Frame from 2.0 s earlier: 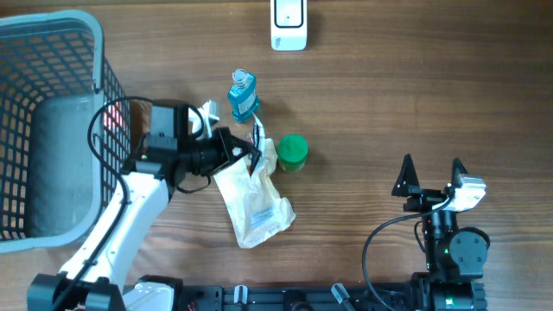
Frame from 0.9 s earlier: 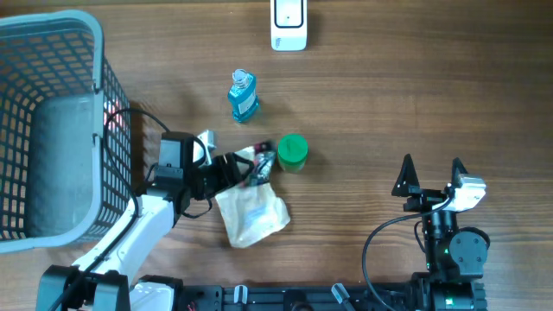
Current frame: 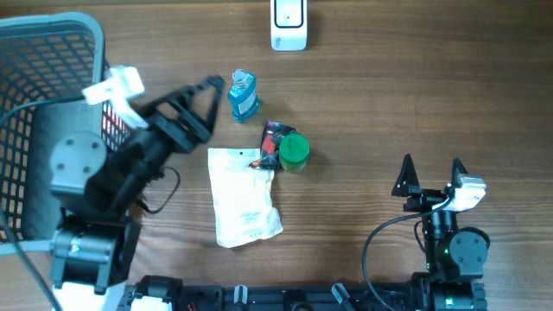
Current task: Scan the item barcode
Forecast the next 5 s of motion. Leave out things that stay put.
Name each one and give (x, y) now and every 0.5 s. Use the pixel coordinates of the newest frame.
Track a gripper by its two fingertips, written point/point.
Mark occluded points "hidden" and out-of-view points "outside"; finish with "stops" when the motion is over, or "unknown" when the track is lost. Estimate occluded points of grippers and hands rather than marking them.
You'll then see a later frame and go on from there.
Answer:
small red and white pack: (112, 117) (112, 117) (112, 117) (112, 117) (112, 117) (112, 117) (111, 115) (105, 114) (102, 111) (100, 109) hidden
robot's left gripper: (186, 85)/(214, 76) (53, 96)/(53, 49) (77, 149)/(63, 105) (68, 125)/(71, 82) (49, 111)/(93, 96) (62, 118)/(106, 111) (84, 129)/(123, 122) (79, 135)/(113, 128) (71, 136)/(110, 121) (82, 139)/(111, 113) (91, 124)/(117, 96)

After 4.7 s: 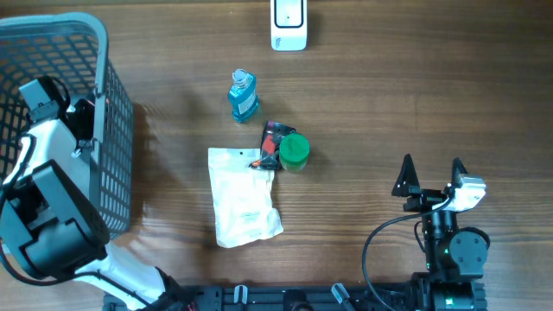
small red and white pack: (100, 109) hidden hidden hidden hidden (124, 124) (182, 137) (280, 159) (328, 186) (336, 204) (334, 203)
robot's left gripper: (83, 138)/(109, 109) (91, 121)/(120, 96) (92, 121)/(127, 106) (105, 115)/(120, 108) (90, 108)/(99, 104) (74, 119)/(88, 113) (211, 142)/(222, 146) (308, 164)/(318, 171) (321, 188)/(340, 201) (317, 176)/(350, 198) (291, 76)/(342, 100)
robot's right gripper: (408, 156)/(453, 160) (408, 156)/(453, 160) (408, 156)/(453, 160) (408, 156)/(453, 160) (408, 156)/(453, 160) (408, 156)/(453, 160) (411, 155)/(455, 160) (427, 157)/(472, 162) (456, 162)/(506, 178) (445, 169)/(487, 186) (439, 158)/(482, 175)

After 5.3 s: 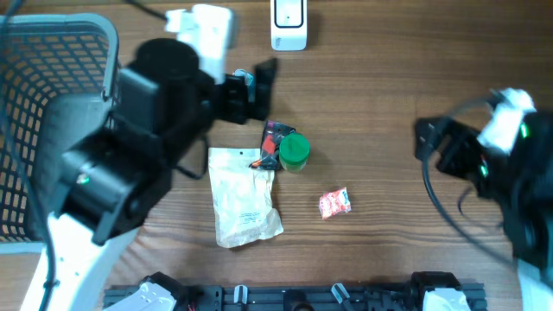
robot's left gripper: (206, 49)/(268, 62) (198, 83)/(253, 92) (197, 84)/(252, 93) (197, 88)/(251, 96) (195, 93)/(250, 102) (195, 94)/(250, 102) (195, 94)/(250, 102) (195, 94)/(250, 102) (194, 95)/(249, 104) (191, 95)/(246, 103) (163, 81)/(225, 87)
robot's right gripper: (413, 121)/(457, 136) (379, 161)/(379, 162) (342, 198)/(342, 198) (335, 197)/(336, 197) (333, 204)/(334, 204) (332, 202)/(333, 202) (339, 199)/(340, 199) (344, 199)/(344, 199) (348, 202)/(348, 202) (336, 194)/(371, 204) (325, 193)/(364, 196)

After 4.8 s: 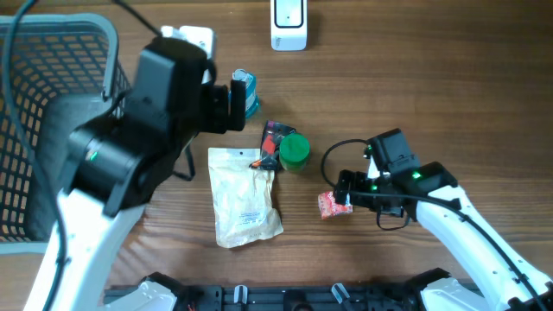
robot's left gripper: (177, 81)/(236, 87) (160, 83)/(223, 89) (158, 84)/(221, 89) (157, 85)/(219, 91) (157, 86)/(219, 91) (129, 91)/(194, 90) (123, 91)/(189, 88) (122, 97)/(188, 94) (121, 101)/(187, 99) stops
robot's right gripper: (335, 193)/(373, 202) (323, 197)/(362, 197) (316, 198)/(355, 194) (327, 174)/(341, 173) (322, 188)/(365, 193) (317, 197)/(358, 207) (316, 204)/(355, 214) (315, 203)/(353, 211) (322, 206)/(351, 211) (324, 210)/(349, 214) (316, 199)/(343, 202)

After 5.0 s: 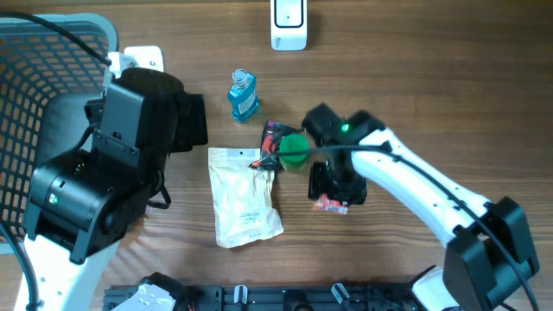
small red and white pack: (332, 200) (315, 177) (312, 172) hidden (284, 16) (295, 15) (296, 11) (292, 13) (299, 6) hidden hidden
robot's right gripper: (316, 199)/(343, 202) (297, 171)/(322, 180) (295, 163)/(318, 178) (279, 60)/(301, 65) (269, 15)/(291, 13) (285, 12)/(308, 9) (283, 7)/(306, 3) (279, 9)/(301, 5) (285, 15)/(305, 11) (398, 5)/(423, 10) (521, 65)/(538, 81)

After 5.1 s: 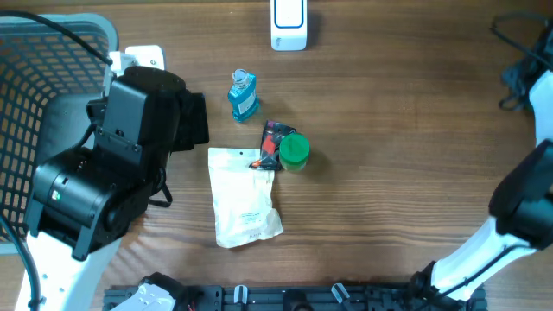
robot's left gripper: (123, 102)/(188, 98) (123, 102)/(188, 98) (123, 102)/(188, 98) (123, 102)/(188, 98) (117, 74)/(184, 68) (37, 95)/(101, 64) (34, 117)/(88, 80) stops
robot's right gripper: (516, 89)/(530, 105) (485, 108)/(508, 139) (462, 41)/(493, 77) (325, 107)/(366, 92) (270, 139)/(301, 114) (271, 147)/(299, 120) (278, 164)/(305, 139) (283, 160)/(302, 142) (282, 161)/(304, 140) (286, 163)/(306, 144) (286, 159)/(306, 144)

